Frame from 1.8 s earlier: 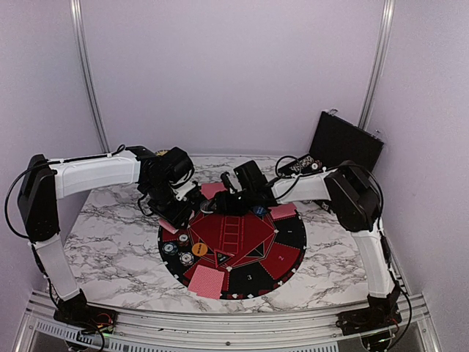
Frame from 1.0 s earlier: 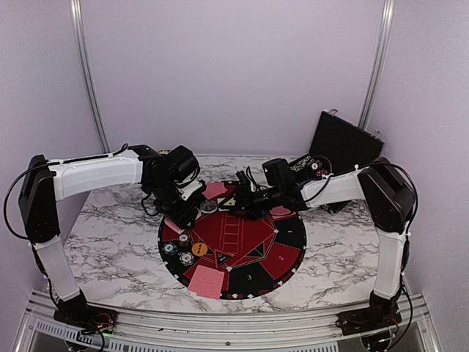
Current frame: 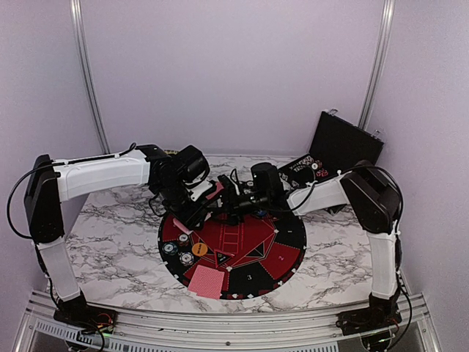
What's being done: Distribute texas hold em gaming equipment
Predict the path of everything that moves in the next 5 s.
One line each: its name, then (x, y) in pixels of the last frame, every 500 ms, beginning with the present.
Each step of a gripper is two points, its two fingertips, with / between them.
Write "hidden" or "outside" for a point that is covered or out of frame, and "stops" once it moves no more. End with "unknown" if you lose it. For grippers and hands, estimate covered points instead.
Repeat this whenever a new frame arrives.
red-backed card deck: (191, 219) (191, 219) (191, 219) (191, 219) (191, 219) (191, 219) (191, 219) (191, 218) (187, 219) (180, 220) (177, 220)
black five playing card: (193, 218) (193, 218) (193, 218) (194, 217) (197, 213) (201, 210) (201, 210) (202, 208) (208, 201) (227, 196) (236, 198)
left gripper: (199, 221)/(196, 227) (199, 221)/(196, 227) (199, 221)/(196, 227) (199, 221)/(196, 227) (199, 221)/(196, 227) (199, 221)/(196, 227) (199, 221)/(196, 226) (200, 220)/(197, 225) (196, 222)/(193, 227) (187, 223)/(184, 228) (183, 223)/(180, 227)
right gripper: (204, 208)/(213, 219) (198, 211)/(206, 222) (199, 210)/(207, 221) (202, 207)/(211, 218) (206, 206)/(214, 215) (210, 205)/(216, 211) (210, 205)/(211, 208) (211, 202)/(212, 205) (219, 194)/(220, 197) (236, 189)/(237, 191) (237, 192)/(238, 193)

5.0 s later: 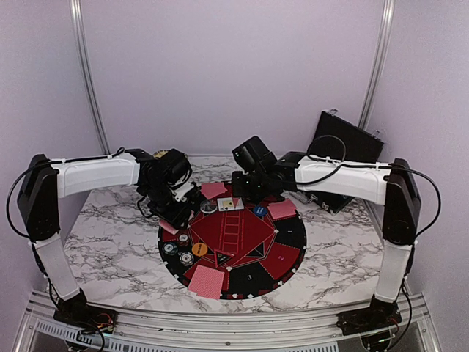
black five playing card: (236, 198) (239, 201) (242, 208) (242, 216) (240, 217) (239, 217) (239, 217) (238, 217) (234, 216) stops
right gripper: (236, 192)/(237, 194) (236, 199)/(238, 200) (234, 206)/(238, 205) (231, 211)/(236, 211) (239, 214)/(245, 218) (243, 217)/(251, 221) (241, 215)/(249, 220) (240, 213)/(248, 219) (231, 215)/(240, 221) (224, 217)/(232, 223) (214, 215)/(224, 221)

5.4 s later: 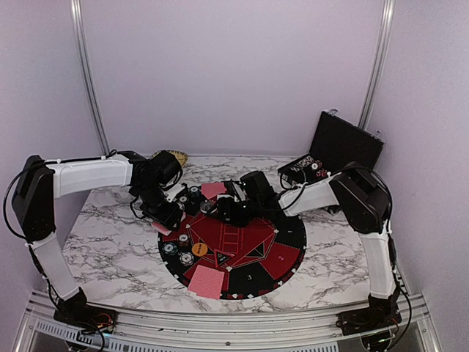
red-backed card deck: (169, 221) (176, 221) (184, 222) (191, 223) stops
red seven playing card: hidden hidden hidden (193, 221) (193, 219) (193, 220) (193, 221) (193, 220) (195, 219) (198, 216) (201, 213)
left gripper: (175, 223)/(172, 227) (183, 224)/(180, 228) (192, 224)/(189, 229) (199, 225)/(197, 230) stops
right gripper: (207, 213)/(217, 219) (210, 211)/(220, 219) (215, 208)/(225, 218) (217, 207)/(227, 218) (209, 210)/(220, 223) (201, 211)/(212, 224) (197, 214)/(208, 227) (200, 212)/(211, 225) (203, 211)/(213, 223) (206, 209)/(215, 219) (208, 208)/(216, 215)

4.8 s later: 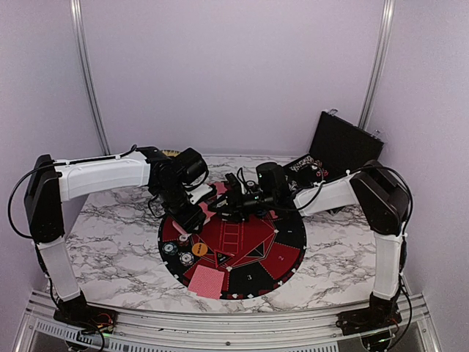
red-backed card deck: (191, 222) (191, 222) (189, 223) (184, 224) (174, 222) (166, 220) (162, 217) stops
red seven playing card: (201, 213) (201, 213) (205, 212) (213, 209) (228, 203) (242, 203) (250, 218) (245, 220) (239, 223) stops
left gripper: (199, 224)/(196, 230) (199, 224)/(196, 230) (197, 225)/(194, 230) (192, 227)/(189, 231) (181, 225)/(178, 229) (173, 222)/(170, 226) (169, 219)/(166, 224) stops
right gripper: (208, 208)/(217, 216) (209, 209)/(213, 212) (214, 206)/(216, 208) (222, 201)/(224, 204) (235, 196)/(236, 198) (240, 199)/(242, 199) (244, 212)/(248, 211) (237, 214)/(242, 213) (226, 215)/(233, 216) (232, 217)/(240, 220) (239, 218)/(248, 223)

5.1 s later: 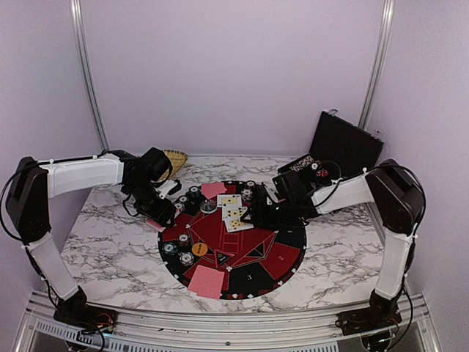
red seven playing card: (239, 224) (235, 224) (232, 223) (232, 223) (232, 223) (232, 223) (232, 223) (231, 224) (229, 224) (228, 224) (226, 224)
right gripper: (240, 219)/(249, 224) (235, 219)/(245, 223) (232, 217)/(241, 222) (233, 214)/(241, 218) (231, 211)/(239, 216) (229, 210)/(237, 215) (229, 210)/(237, 215) (228, 213)/(237, 218) (230, 216)/(239, 221) stops

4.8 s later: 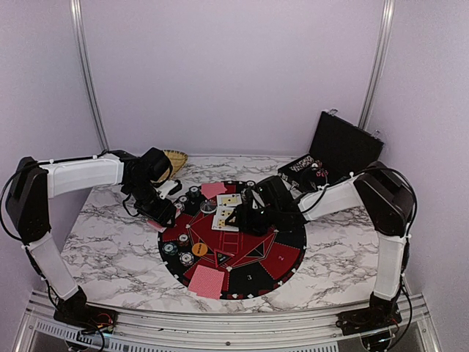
red-backed card deck: (163, 218) (166, 220) (177, 222) (183, 223) (183, 222) (179, 219) (176, 219) stops
left gripper: (169, 220)/(166, 224) (172, 222)/(169, 226) (184, 225)/(182, 229) (190, 226)/(188, 230) (190, 225)/(187, 230) (185, 221)/(182, 226) (183, 222)/(180, 226) stops
right gripper: (224, 222)/(234, 227) (232, 209)/(240, 214) (230, 204)/(238, 212) (216, 205)/(225, 217) (213, 222)/(220, 231) (206, 244)/(219, 261) (203, 248)/(222, 273) (200, 250)/(222, 274) (198, 252)/(223, 274) (201, 252)/(224, 271) (211, 251)/(229, 267)

